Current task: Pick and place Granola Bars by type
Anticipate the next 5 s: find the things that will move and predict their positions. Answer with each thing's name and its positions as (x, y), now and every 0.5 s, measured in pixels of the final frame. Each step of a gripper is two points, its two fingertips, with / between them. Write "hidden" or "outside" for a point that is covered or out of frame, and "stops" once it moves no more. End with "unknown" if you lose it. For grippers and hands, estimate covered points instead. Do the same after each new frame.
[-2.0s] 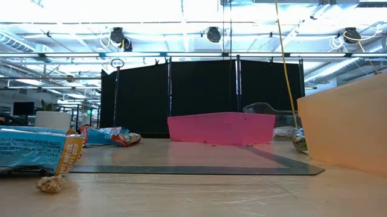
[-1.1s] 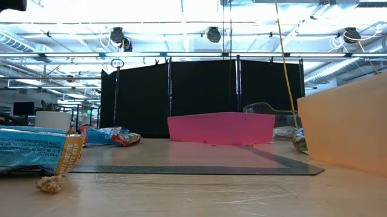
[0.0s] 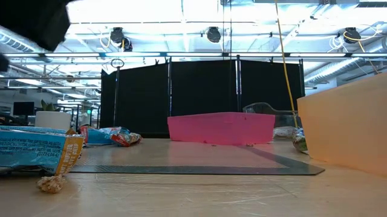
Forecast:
blue and orange granola bar: (39, 152) (38, 152) (38, 152) (40, 152) (43, 152) (47, 151) (50, 144) (54, 103) (62, 29) (84, 8) (119, 13)
robot's left gripper: outside outside outside outside outside outside outside outside (4, 21)/(2, 20) (56, 12)/(56, 12) (110, 21)/(109, 21)

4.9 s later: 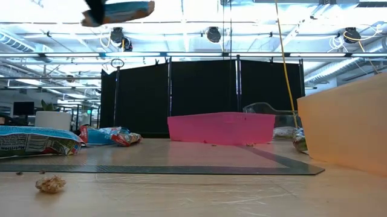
robot's left gripper: (100, 24)/(100, 24) outside outside outside outside outside outside outside outside outside outside

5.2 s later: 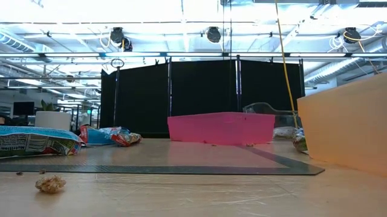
blue and orange granola bar: hidden (204, 1) hidden (250, 13) (265, 32) (278, 52) (288, 68) (286, 83) (289, 99) (292, 113) (293, 127)
robot's left gripper: outside outside outside outside outside outside (110, 2)/outside (109, 2)/outside (101, 0)/outside stops
robot's right gripper: outside outside outside (240, 14)/(240, 14) (257, 33)/(257, 33) (270, 53)/(270, 53) (283, 72)/(283, 72) (282, 86)/(282, 86) (285, 101)/(285, 101) (293, 118)/(293, 118) (295, 127)/(295, 127)

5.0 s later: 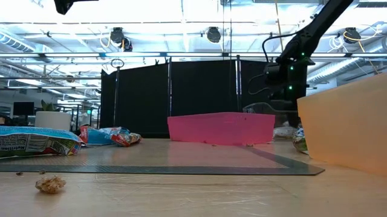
blue and red granola bar: (99, 136) (99, 136) (99, 136) (99, 136) (99, 136) (99, 136) (99, 136) (99, 136) (99, 136) (98, 135) (100, 125)
robot's left gripper: (101, 0)/outside outside outside (94, 20)/(95, 3) (80, 56)/(91, 44) (80, 83)/(104, 75) (90, 100)/(113, 96) (85, 117)/(111, 115) (79, 135)/(106, 137) (86, 136)/(97, 136) (91, 136)/(92, 136)
robot's right gripper: (295, 127)/(295, 127) (296, 131)/(299, 130) (282, 101)/(287, 101) (254, 20)/(259, 28) outside outside outside outside outside outside outside

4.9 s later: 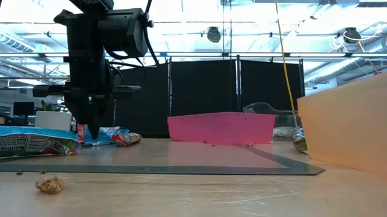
blue and red granola bar: (98, 135) (108, 87) (126, 35) hidden hidden hidden hidden hidden hidden hidden hidden
robot's left gripper: (91, 136)/(92, 136) (94, 103)/(94, 103) (125, 30)/(125, 30) outside outside outside outside outside outside outside outside

